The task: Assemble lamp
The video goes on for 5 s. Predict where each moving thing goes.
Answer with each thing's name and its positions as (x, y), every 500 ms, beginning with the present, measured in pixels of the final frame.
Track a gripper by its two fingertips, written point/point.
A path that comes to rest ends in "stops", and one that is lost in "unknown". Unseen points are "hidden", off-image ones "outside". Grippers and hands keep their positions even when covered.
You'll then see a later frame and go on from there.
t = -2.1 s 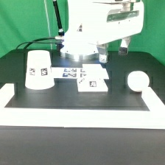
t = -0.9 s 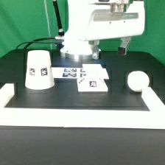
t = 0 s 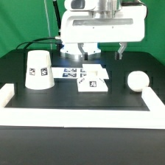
white lamp base: (92, 79) (92, 79) (92, 79) (92, 79) (92, 79) (92, 79) (93, 79) (95, 81) (101, 86) (108, 91) (112, 95)
gripper: (88, 60)/(115, 59) (85, 61)/(111, 60) (79, 64)/(104, 63) (80, 65)/(104, 64) (82, 68)/(106, 67) (81, 72)/(104, 71) (83, 72)/(101, 71) (84, 72)/(102, 71) (89, 76)/(108, 75) (98, 84)/(119, 82) (102, 88)/(123, 86)

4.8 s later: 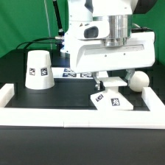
white lamp base: (112, 95) (112, 95) (125, 100) (133, 103) (135, 103) stops
gripper: (102, 88)/(123, 86) (102, 88)/(123, 86) (116, 94)/(138, 92) (125, 98)/(149, 96) (125, 98)/(150, 96) (121, 97)/(152, 95) (116, 80)/(145, 78) (121, 74)/(149, 72) (130, 75)/(156, 73) (128, 77)/(154, 75) (127, 75)/(152, 74)

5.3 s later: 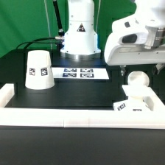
white lamp bulb: (138, 81) (138, 81) (138, 81) (136, 81) (134, 81) (133, 81) (133, 81) (134, 78) (136, 68) (138, 65) (136, 61)
gripper: (128, 74)/(153, 73) (128, 76)/(152, 75) (125, 77)/(150, 78) (125, 77)/(149, 78) (124, 82)/(148, 83) (122, 82)/(145, 83) (123, 83)/(142, 84) (123, 82)/(143, 83) (123, 68)/(144, 67) (125, 68)/(146, 67) (124, 64)/(146, 62)

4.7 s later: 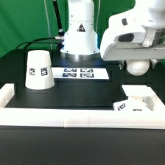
white lamp bulb: (138, 65) (134, 58) (133, 64) (133, 62) (133, 58) (134, 53) (135, 49) (136, 53) (139, 56) (139, 58) (141, 58)
gripper: (125, 68)/(147, 67) (122, 60)/(145, 58) (121, 64)/(144, 62) (118, 62)/(139, 62) (121, 60)/(142, 59) (121, 50)/(142, 50) (124, 45)/(146, 45) (127, 51)/(149, 50) (129, 52)/(152, 52) (127, 53)/(150, 54) (130, 53)/(153, 54)

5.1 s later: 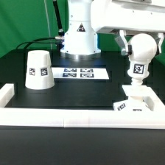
white lamp base: (135, 103) (133, 102) (134, 102) (133, 103) (133, 103) (132, 103) (132, 103) (132, 103) (129, 102) (127, 101) (127, 101)
white lamp bulb: (141, 58) (139, 64) (139, 69) (136, 69) (135, 69) (136, 69) (136, 69) (136, 69) (130, 68) (128, 68) (128, 68)
gripper: (130, 54)/(152, 55) (129, 60)/(151, 60) (129, 64)/(150, 65) (126, 65)/(151, 65) (125, 62)/(151, 63) (123, 57)/(150, 57) (126, 66)/(152, 62) (125, 64)/(152, 60) (131, 64)/(147, 61) (141, 62)/(141, 62) (143, 57)/(144, 57)

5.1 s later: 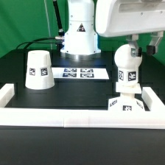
white lamp base: (127, 101) (127, 101) (127, 101) (127, 101) (127, 101) (127, 101) (129, 101) (133, 101) stops
white lamp bulb: (128, 68) (128, 68) (128, 68) (128, 68) (128, 68) (128, 68) (130, 68) (135, 68) (135, 69) stops
gripper: (140, 55)/(148, 54) (126, 59)/(152, 55) (118, 62)/(145, 58) (118, 63)/(145, 59) (114, 65)/(141, 61) (117, 65)/(139, 62) (117, 65)/(142, 63) (122, 64)/(148, 64) (124, 63)/(147, 66) (127, 63)/(147, 67) (124, 64)/(151, 68)

